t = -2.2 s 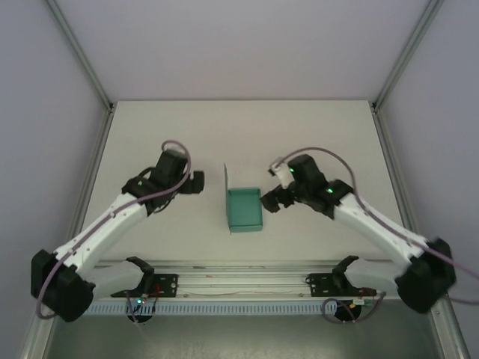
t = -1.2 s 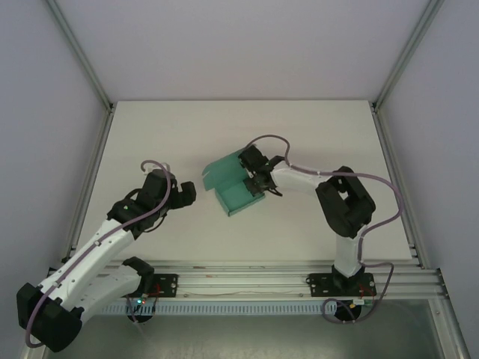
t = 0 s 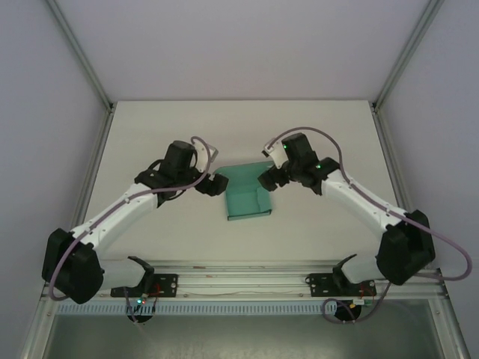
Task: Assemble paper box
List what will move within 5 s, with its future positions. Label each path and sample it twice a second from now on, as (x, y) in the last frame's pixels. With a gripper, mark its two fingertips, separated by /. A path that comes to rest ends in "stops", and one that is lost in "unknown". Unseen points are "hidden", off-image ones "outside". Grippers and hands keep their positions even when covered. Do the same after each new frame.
teal paper box: (246, 190) (246, 190) (246, 190) (246, 190) (248, 185) (251, 177) (254, 176) (256, 181) (258, 185) stops
robot's left gripper: (206, 166)/(227, 180) (215, 170)/(228, 182) (187, 175)/(212, 183) (181, 202)/(205, 201) (184, 203)/(208, 203) (184, 202)/(208, 201) (183, 200)/(207, 199) (183, 197)/(207, 196) (192, 187)/(216, 189) (222, 163)/(240, 177) (229, 169)/(237, 179)
robot's right gripper: (260, 179)/(274, 158) (261, 178)/(268, 161) (275, 175)/(289, 168) (263, 198)/(272, 195) (263, 201)/(267, 200) (266, 193)/(267, 193) (269, 192)/(270, 192) (269, 197)/(277, 194) (262, 187)/(287, 175) (276, 169)/(290, 147) (278, 173)/(280, 162)

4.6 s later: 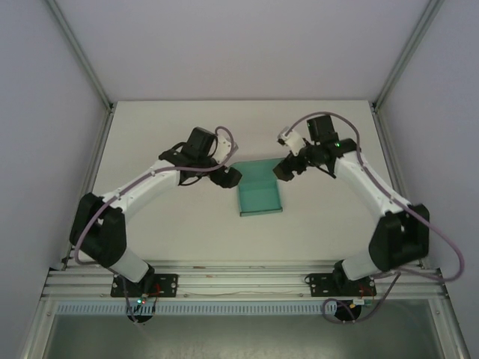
teal paper box: (258, 186) (258, 187) (257, 186) (256, 181) (255, 175) (256, 177) (255, 178) (254, 181) (253, 185) stops
robot's left gripper: (224, 163)/(240, 177) (229, 170)/(237, 179) (235, 172)/(235, 173) (237, 163)/(238, 164) (240, 161)/(240, 161) (241, 166)/(242, 166) (243, 167)/(244, 167) (237, 189)/(238, 189) (229, 194)/(245, 197) (204, 174)/(230, 173) (219, 162)/(239, 158)
robot's right gripper: (274, 170)/(284, 149) (278, 172)/(280, 164) (280, 170)/(280, 170) (275, 165)/(275, 165) (270, 162)/(271, 162) (271, 165)/(271, 165) (270, 169)/(271, 169) (270, 184)/(270, 184) (269, 191)/(269, 190) stops

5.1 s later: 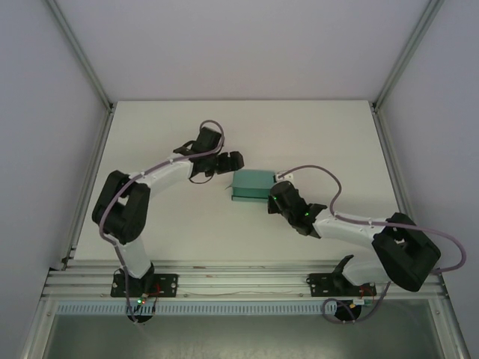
robot's left gripper: (223, 166)/(242, 162) (233, 175)/(245, 173) (236, 179)/(244, 177) (237, 179)/(240, 178) (232, 180)/(234, 179) (232, 180)/(234, 179) (223, 178)/(237, 174) (216, 161)/(236, 182) (230, 174)/(241, 203) (237, 180)/(242, 199) (238, 182)/(242, 195)
robot's right gripper: (270, 193)/(270, 193) (269, 195)/(271, 195) (270, 201)/(292, 195) (276, 190)/(300, 189) (262, 184)/(284, 186) (251, 181)/(265, 183) (254, 173)/(261, 175) (264, 170)/(271, 177) (259, 177)/(263, 187) (258, 180)/(263, 191) (258, 176)/(266, 192)

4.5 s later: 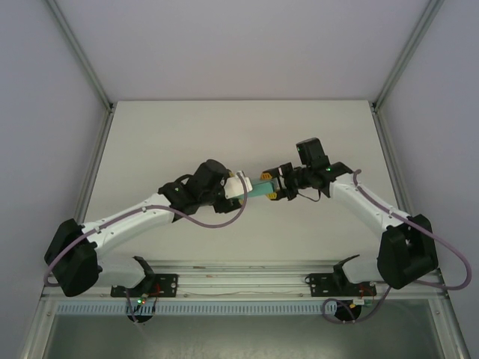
teal paper box: (251, 190) (252, 185) (252, 191) (251, 205) (251, 210) (252, 210) (253, 208) stops
robot's left gripper: (237, 180)/(243, 199) (238, 182)/(242, 195) (231, 196)/(235, 207) (237, 208)/(239, 218) (242, 207)/(244, 218) (242, 206)/(244, 217) (244, 204)/(246, 215) (244, 200)/(247, 215) (238, 181)/(250, 206) (222, 184)/(236, 198) (230, 192)/(235, 198)
robot's right gripper: (258, 180)/(263, 191) (258, 176)/(265, 192) (285, 155)/(308, 160) (277, 187)/(293, 174) (268, 199)/(274, 191) (270, 195)/(271, 195) (272, 193)/(272, 193) (275, 197)/(275, 197) (277, 196)/(277, 196) (274, 195)/(274, 195) (273, 196)/(273, 196)

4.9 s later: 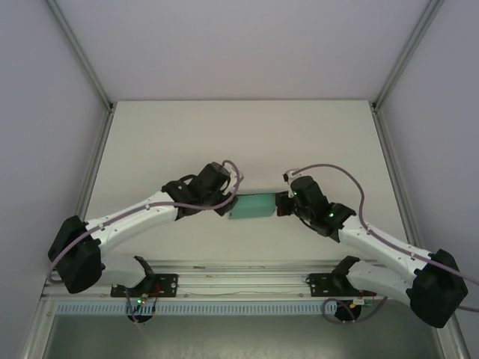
teal paper box: (252, 206) (251, 204) (250, 203) (249, 205) (249, 206) (252, 215) (253, 218) (252, 205) (256, 207) (260, 209) (262, 209)
robot's left gripper: (228, 192)/(235, 198) (230, 189)/(236, 195) (230, 190)/(233, 191) (229, 194)/(230, 194) (229, 195)/(230, 195) (231, 210)/(231, 210) (232, 208)/(232, 208) (235, 202)/(236, 203) (236, 199)/(236, 199) (239, 200)/(239, 200) (241, 200)/(242, 200)
robot's right gripper: (273, 196)/(273, 196) (273, 196)/(273, 196) (271, 196)/(271, 196) (268, 197)/(268, 197) (268, 198)/(268, 198) (269, 207)/(269, 206) (270, 202)/(270, 202) (272, 194)/(273, 194) (274, 197)/(274, 197) (267, 199)/(280, 194) (273, 192)/(288, 190)

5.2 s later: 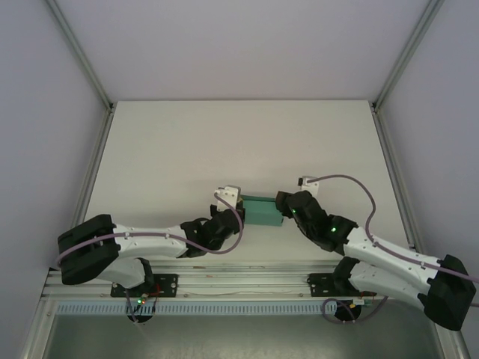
robot's left gripper: (241, 200)/(242, 200) (230, 203)/(247, 211) (220, 193)/(246, 195) (238, 204)/(254, 204) (243, 205)/(254, 205) (236, 212)/(246, 213) (230, 205)/(246, 205) (240, 208)/(245, 208) (244, 207)/(245, 208) (245, 202)/(246, 202) (239, 203)/(251, 206)
robot's right gripper: (276, 196)/(288, 195) (277, 198)/(285, 198) (277, 201)/(283, 201) (277, 203)/(285, 203) (275, 199)/(282, 199) (277, 205)/(282, 205) (277, 206)/(282, 206) (277, 206)/(282, 206) (280, 208)/(287, 207) stops

